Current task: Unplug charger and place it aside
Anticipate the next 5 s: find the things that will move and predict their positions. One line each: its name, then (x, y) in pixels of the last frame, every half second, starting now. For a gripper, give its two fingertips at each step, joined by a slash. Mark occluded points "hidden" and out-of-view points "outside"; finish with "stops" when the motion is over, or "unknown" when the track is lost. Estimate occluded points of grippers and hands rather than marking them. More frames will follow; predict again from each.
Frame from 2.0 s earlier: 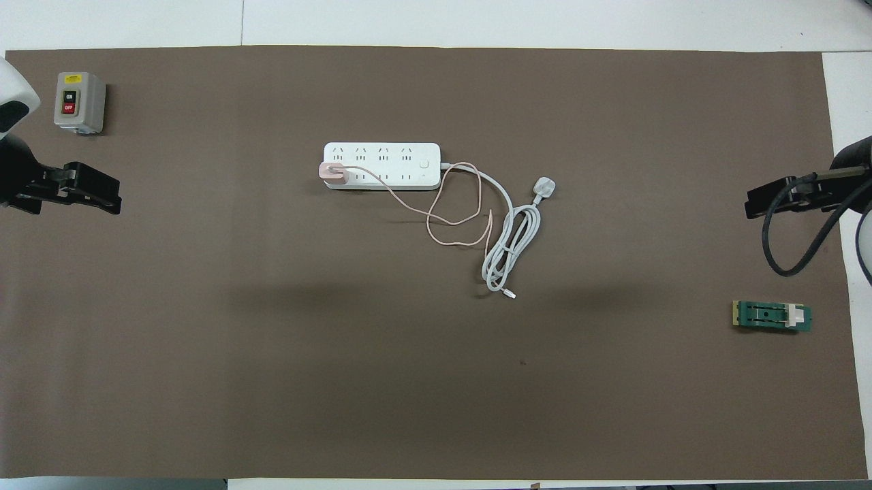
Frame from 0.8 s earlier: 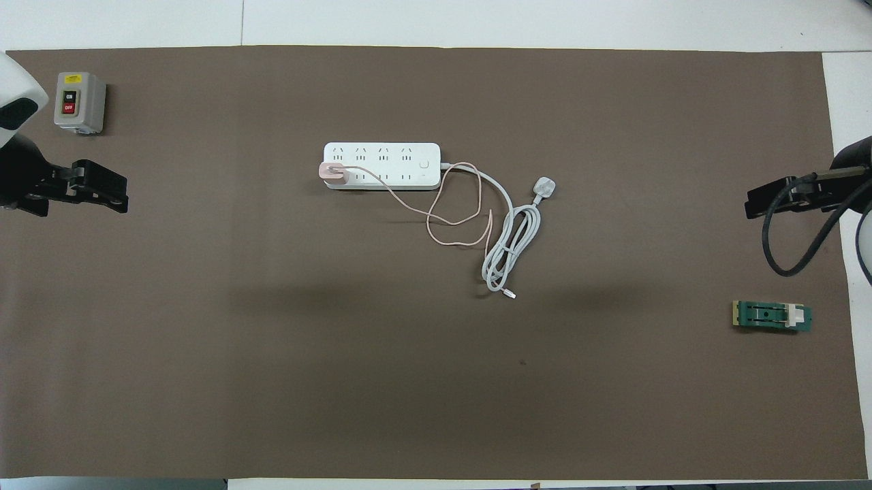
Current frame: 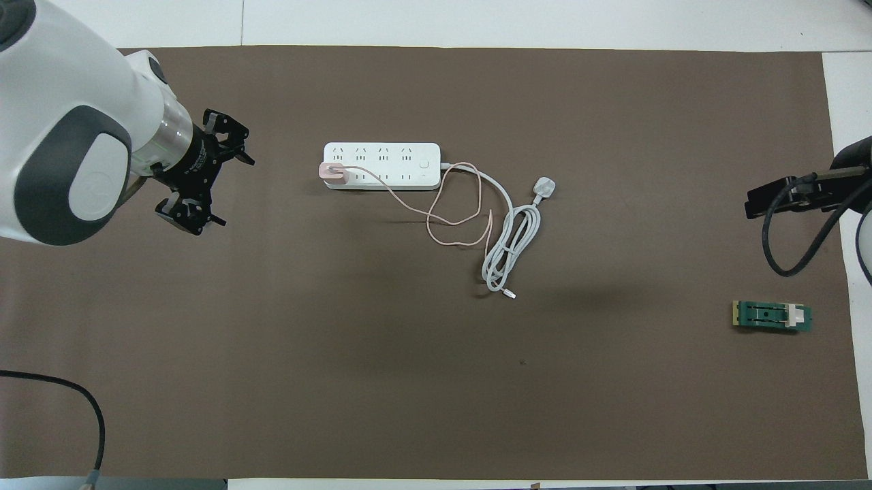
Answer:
robot's left gripper: (245, 163)/(217, 219) (286, 165)/(286, 215) (306, 146)/(314, 193) (317, 146)/(324, 192) (326, 154)/(334, 199) (333, 173)/(333, 176) stops
robot's right gripper: (821, 203)/(751, 210) (822, 213)/(752, 219) (831, 220)/(761, 225) (815, 221)/(750, 189) (678, 216)/(651, 159) (551, 196)/(546, 140) (488, 176)/(482, 125) (441, 183)/(435, 137) (427, 194)/(419, 150) (423, 191)/(417, 146) (424, 185)/(419, 139)

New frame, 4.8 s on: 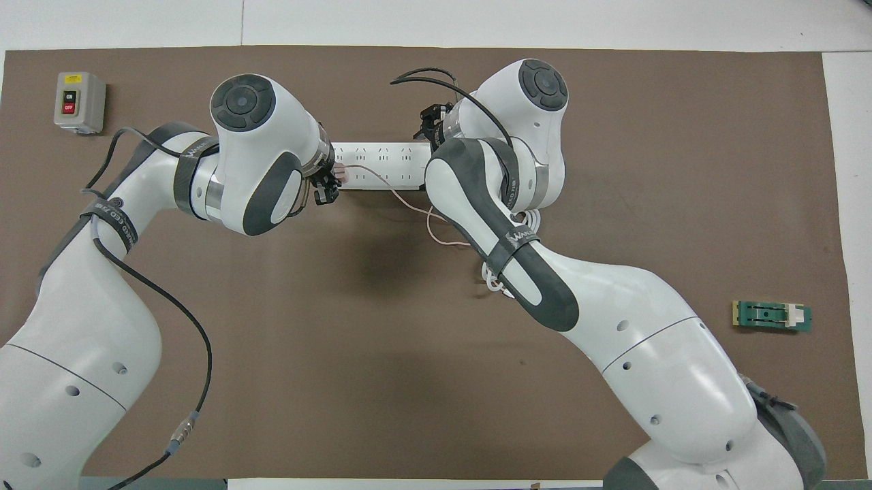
pink charger with cable: (331, 171) (331, 171) (331, 171) (331, 171) (331, 171) (321, 169) (220, 168) (97, 197) (100, 222) (119, 249) (137, 268)
robot's left gripper: (333, 174)/(333, 175) (333, 174)/(333, 175) (333, 174)/(333, 175) (333, 174)/(333, 175) (333, 174)/(333, 175) (318, 171)/(318, 173) (223, 167)/(223, 168) (85, 195)/(85, 196) (45, 204)/(44, 205) (103, 216)/(76, 244) (134, 209)/(78, 239)
robot's right gripper: (424, 184)/(418, 139) (425, 186)/(421, 142) (427, 188)/(423, 143) (426, 187)/(423, 144) (426, 187)/(423, 144) (426, 187)/(423, 144) (425, 187)/(422, 142) (463, 158)/(458, 105) (567, 155)/(544, 101) (735, 194)/(675, 167) (788, 226)/(724, 216)

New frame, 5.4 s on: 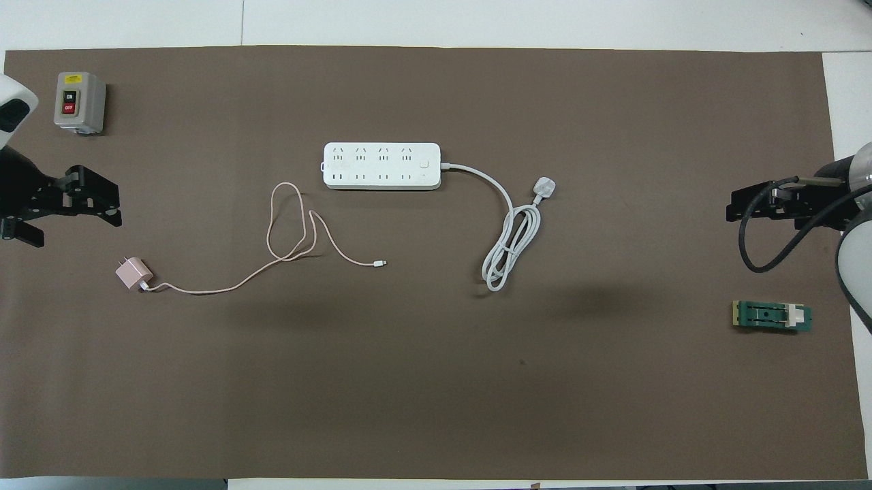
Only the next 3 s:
robot's left gripper: (114, 219)/(41, 239) (98, 233)/(19, 242) (80, 245)/outside (112, 254)/(38, 257) (114, 246)/(40, 249) (118, 250)/(44, 252) unknown
robot's right gripper: (795, 221)/(731, 213) (806, 232)/(740, 231) (821, 229)/(753, 228) stops

